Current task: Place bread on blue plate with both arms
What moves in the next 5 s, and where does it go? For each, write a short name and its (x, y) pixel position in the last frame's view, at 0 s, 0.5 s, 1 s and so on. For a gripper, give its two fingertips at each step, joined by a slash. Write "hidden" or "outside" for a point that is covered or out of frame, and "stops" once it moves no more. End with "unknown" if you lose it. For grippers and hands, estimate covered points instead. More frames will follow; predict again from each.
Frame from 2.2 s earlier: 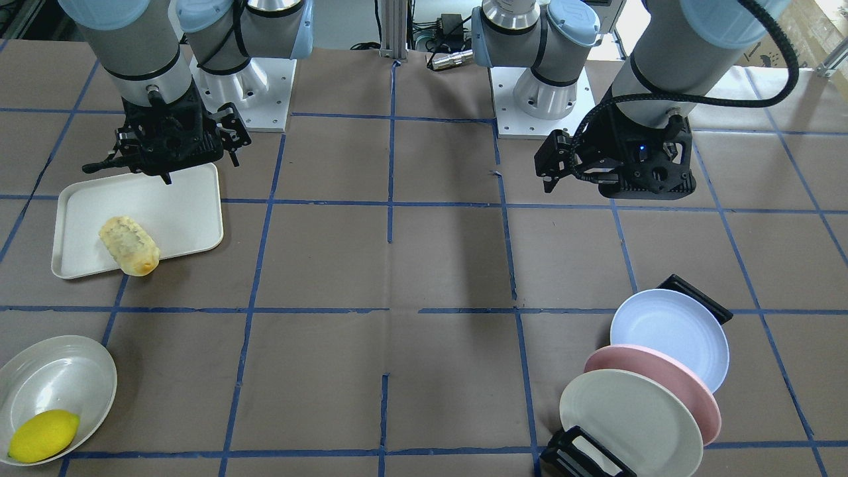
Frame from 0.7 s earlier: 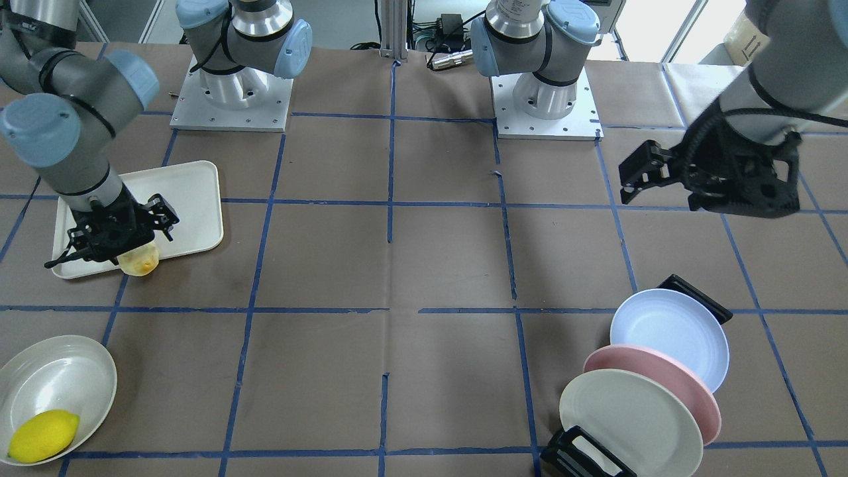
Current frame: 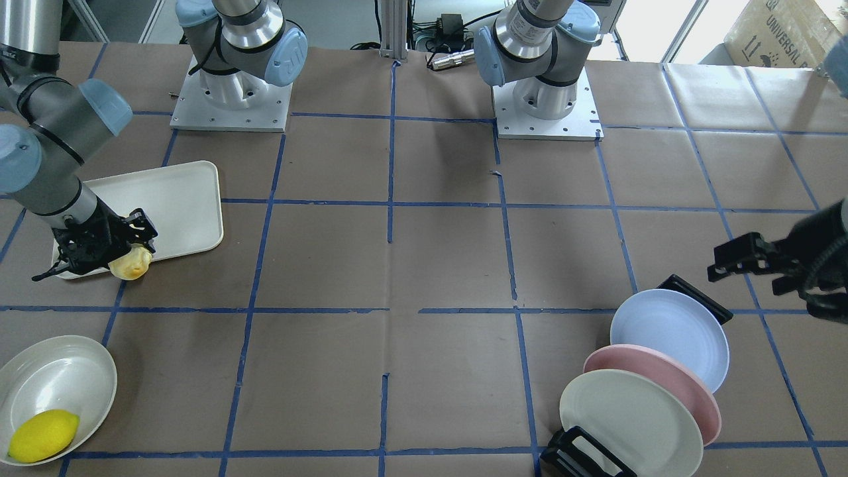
yellow bread loaf: (122, 249) (141, 223) (160, 196) (194, 175) (253, 161) (242, 166) (228, 168) (224, 168) (221, 168) (221, 168) (256, 197)
light blue plate: (669, 343) (669, 343) (669, 343) (669, 342) (669, 341) (666, 307) (647, 274) (539, 270) (438, 272) (405, 293) (397, 301)
robot's left gripper: (786, 320)/(729, 306) (780, 354)/(736, 336) (733, 358)/(702, 342) (711, 351)/(693, 342) (711, 347)/(708, 346) (714, 323)/(711, 321) (664, 251)/(660, 250) (571, 230)/(567, 229) (480, 269)/(475, 268) (444, 290)/(440, 289) (463, 289)/(438, 289)
robot's right gripper: (145, 250)/(116, 264) (131, 248)/(122, 252) (140, 220)/(131, 224) (228, 172)/(218, 174) (264, 161)/(255, 164) (254, 164)/(244, 167) (233, 168)/(224, 171) (232, 168)/(223, 171) (232, 168)/(222, 171) (233, 168)/(223, 170) (237, 179)/(228, 181)

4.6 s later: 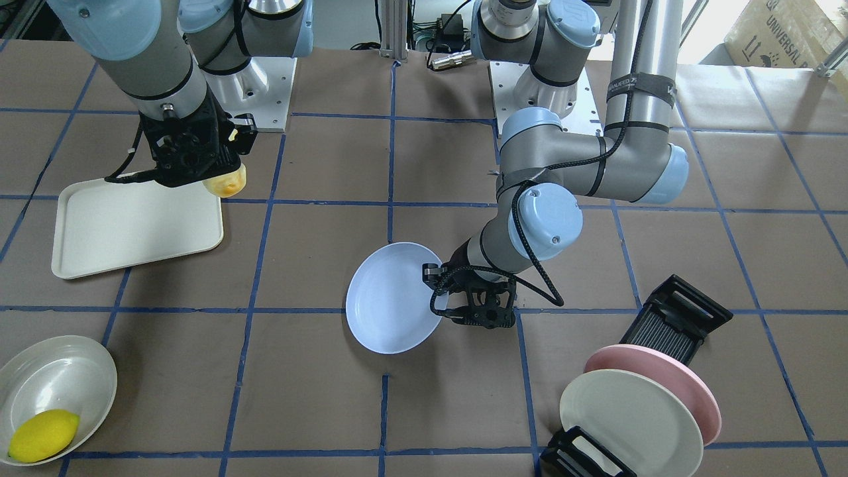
yellow bread loaf: (221, 168) (269, 207) (316, 246) (350, 276) (377, 303) (395, 319) (397, 319) stops
robot's left gripper: (442, 290)/(438, 289) (482, 287)/(446, 287) (555, 236)/(499, 235) (612, 199)/(549, 198) (634, 203)/(570, 204) (636, 208)/(572, 209) stops
robot's right gripper: (233, 167)/(224, 170) (243, 190)/(234, 192) (307, 241)/(299, 244) (379, 285)/(371, 287) (412, 318)/(403, 321) (413, 317)/(377, 331) (393, 304)/(343, 323) (315, 245)/(258, 261) (257, 191)/(193, 201) (245, 177)/(178, 186) (248, 175)/(182, 184)

